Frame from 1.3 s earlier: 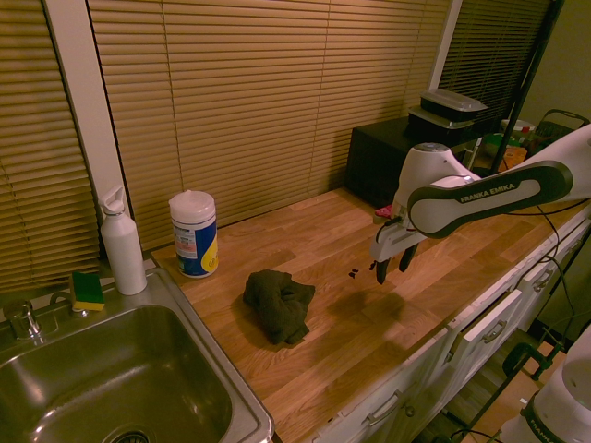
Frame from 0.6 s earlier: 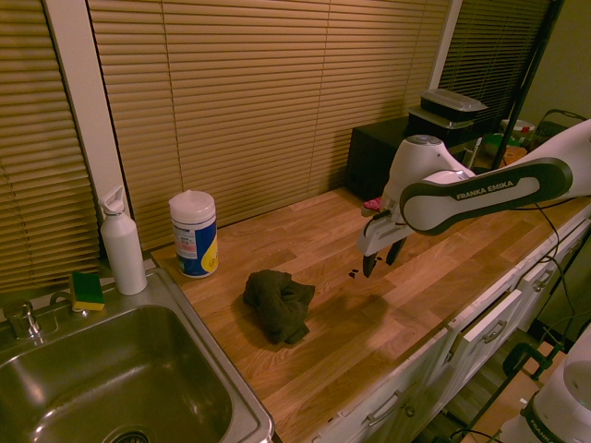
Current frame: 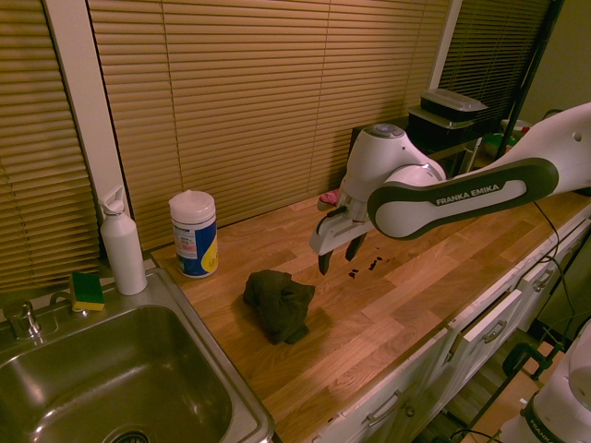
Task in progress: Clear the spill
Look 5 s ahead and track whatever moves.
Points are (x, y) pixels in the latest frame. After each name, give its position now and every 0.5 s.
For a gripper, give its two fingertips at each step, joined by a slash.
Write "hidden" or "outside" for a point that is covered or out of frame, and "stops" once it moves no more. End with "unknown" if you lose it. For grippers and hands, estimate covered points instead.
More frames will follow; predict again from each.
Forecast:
dark green cloth: (279, 305) (279, 305) (279, 305) (279, 305) (280, 305) (281, 305) (289, 300) (305, 292) (323, 285) (341, 278) (360, 268)
gripper: (350, 257)/(326, 270) (313, 263)/(285, 277) (288, 275)/(257, 286) (283, 290)/(251, 300) (288, 289)/(258, 299) (283, 291)/(267, 296) (291, 287)/(284, 290) (307, 276)/(300, 278) (323, 271)/(316, 272) (351, 265)/(345, 266) (371, 255)/(365, 256)

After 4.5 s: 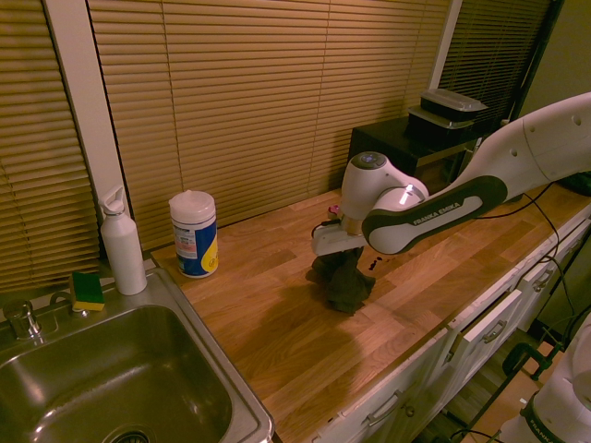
dark green cloth: (343, 278) (362, 267) (378, 257) (389, 249) (387, 250) (367, 262) (339, 280) (315, 295) (288, 303) (280, 305) (280, 305)
gripper: (354, 264)/(347, 265) (372, 254)/(366, 256) (388, 246)/(382, 247) (402, 240)/(396, 241) (395, 240)/(389, 241) (369, 251)/(362, 253) (341, 266)/(335, 267) (314, 282)/(307, 285) (280, 289)/(273, 292) (273, 290)/(266, 294) (278, 284)/(260, 292)

